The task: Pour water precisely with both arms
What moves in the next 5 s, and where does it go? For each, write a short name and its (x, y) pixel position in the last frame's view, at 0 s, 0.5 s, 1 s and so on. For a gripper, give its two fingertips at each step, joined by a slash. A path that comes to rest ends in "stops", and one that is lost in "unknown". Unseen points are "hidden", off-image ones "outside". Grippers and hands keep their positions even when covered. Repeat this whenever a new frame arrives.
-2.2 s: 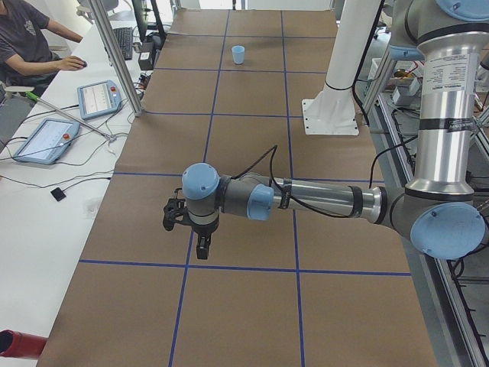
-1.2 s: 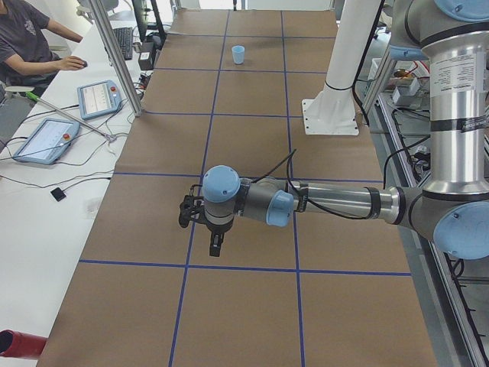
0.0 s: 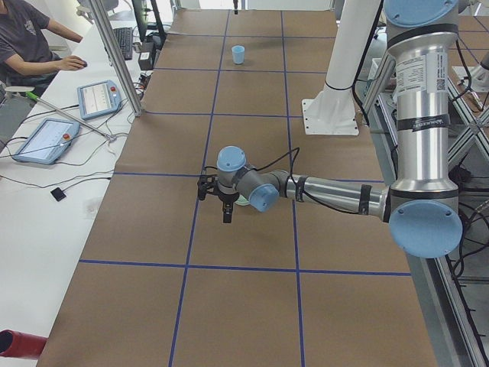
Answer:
pale green bowl: (242, 194) (242, 194) (242, 194) hidden hidden (238, 109) (241, 108) stops
robot's left gripper: (226, 220)/(228, 200) (241, 207)/(243, 190) (245, 209)/(247, 197) (253, 199)/(253, 198) (239, 159)/(239, 159) (242, 122)/(241, 122) (244, 114)/(244, 113) (245, 116)/(245, 115) (245, 118)/(245, 113) (242, 110)/(240, 100) (233, 113)/(230, 102)
robot's right gripper: (237, 15)/(237, 9) (239, 19)/(237, 13) (239, 20)/(237, 14) (239, 20)/(237, 14) (239, 20)/(237, 14) (238, 20)/(236, 15) (239, 21)/(237, 15) (240, 23)/(238, 17) (240, 23)/(238, 17) (239, 28)/(235, 23) (244, 32)/(239, 27)

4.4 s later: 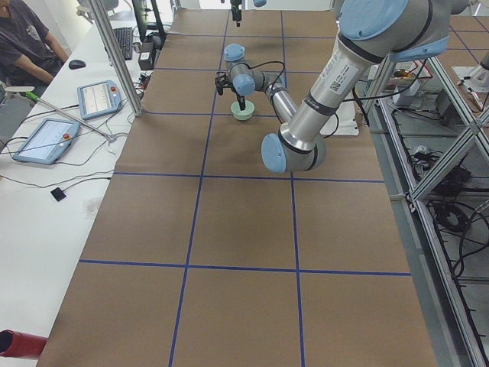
light blue cup: hidden hidden (238, 54) (238, 54) (238, 54) (238, 54) (238, 54) (238, 55) (233, 58) (227, 61) (234, 71)
robot's left gripper: (243, 111)/(241, 101) (235, 111)/(233, 100) (225, 131)/(224, 117) (224, 140)/(224, 125) (224, 141)/(224, 125) (224, 140)/(224, 125) (225, 139)/(225, 123) (225, 137)/(225, 121) (225, 138)/(225, 122) (218, 144)/(220, 128) (207, 152)/(211, 137)
robot's right gripper: (239, 27)/(236, 22) (243, 31)/(238, 27) (248, 40)/(243, 36) (252, 50)/(246, 45) (252, 57)/(245, 51) (248, 57)/(242, 50) (243, 58)/(238, 51) (243, 58)/(238, 51) (240, 58)/(236, 53) (230, 64)/(226, 58) (238, 81)/(233, 73)

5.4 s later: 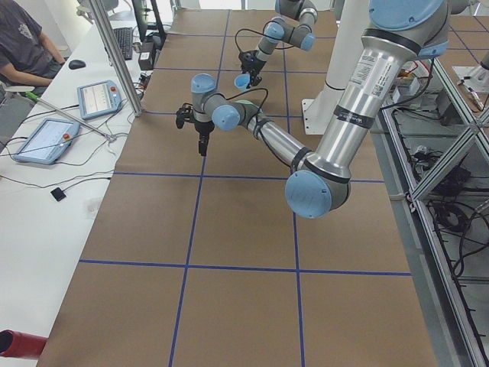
light blue cup: (243, 81) (243, 85) (242, 89) (243, 89) (244, 89) (245, 89) (244, 88) (243, 86) (241, 85) (235, 72) (228, 60)
robot's left gripper: (204, 155)/(207, 140) (203, 156)/(207, 140) (204, 157)/(207, 141) (204, 159)/(207, 144) (208, 162)/(211, 146) (210, 163)/(212, 147) (210, 165)/(212, 148) (210, 165)/(212, 148) (209, 164)/(211, 148) (207, 163)/(209, 146) (205, 160)/(208, 143)
robot's right gripper: (247, 88)/(242, 79) (249, 90)/(242, 80) (250, 92)/(241, 84) (252, 92)/(242, 84) (252, 94)/(243, 87) (252, 91)/(242, 84) (251, 91)/(241, 84) (250, 91)/(240, 84) (247, 86)/(239, 77) (241, 81)/(235, 71) (233, 62)/(229, 53)

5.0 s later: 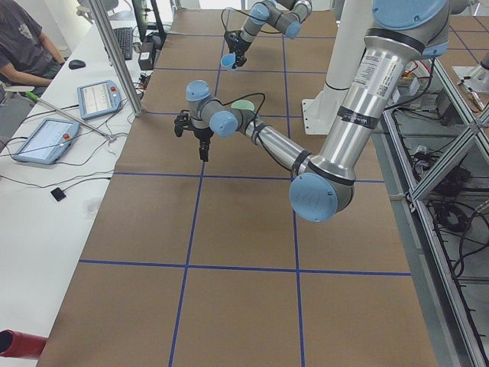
light blue cup: (228, 61) (228, 52) (228, 44) (235, 43) (236, 42) (235, 43) (233, 44) stops
robot's right gripper: (233, 64)/(229, 55) (231, 51)/(229, 44) (233, 48)/(232, 42) (237, 48)/(236, 43) (239, 42)/(238, 37) (238, 43)/(236, 38) (237, 46)/(235, 41) (235, 50)/(234, 45) (236, 49)/(234, 42) (239, 43)/(237, 37) (232, 30)/(230, 25)

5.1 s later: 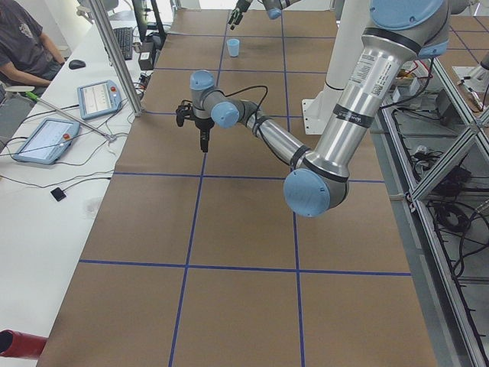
pale green bowl: hidden (242, 110) (242, 110) (242, 110) (242, 110) (243, 110) (244, 109) (235, 109) (231, 147) (231, 177) (231, 203)
robot's left gripper: (207, 149)/(209, 133) (228, 126)/(227, 112) (241, 123)/(241, 111) (243, 123)/(243, 113) (245, 122)/(245, 115) (245, 121)/(245, 115) (244, 116)/(244, 115) (235, 116)/(235, 115) (228, 152)/(228, 151) (226, 194)/(226, 194) (227, 214)/(227, 214)
robot's right gripper: (230, 28)/(228, 23) (224, 18)/(223, 13) (226, 15)/(225, 10) stops

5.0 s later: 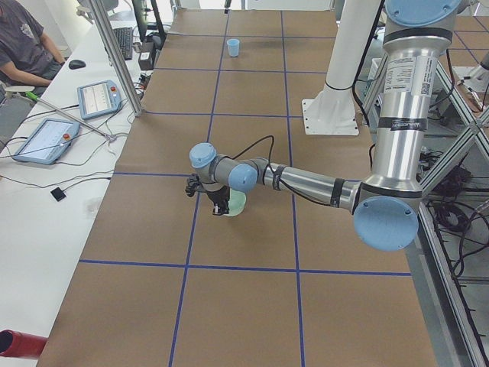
pale green bowl: (231, 203) (231, 207) (231, 211) (231, 215) stops
robot's left gripper: (227, 213)/(227, 213) (228, 218)/(228, 218) (226, 222)/(229, 213) (206, 220)/(213, 199) (190, 229)/(198, 205) (193, 242)/(200, 216) (199, 249)/(206, 223) (203, 252)/(208, 225) (204, 252)/(210, 226) (207, 251)/(213, 224) (210, 251)/(216, 225)
robot's right gripper: (227, 14)/(226, 9) (227, 14)/(226, 9) (226, 14)/(226, 9) (224, 15)/(224, 10) (221, 15)/(221, 8) (228, 11)/(227, 4) (235, 9)/(235, 2) (236, 9)/(235, 2) (236, 9)/(235, 2) stops

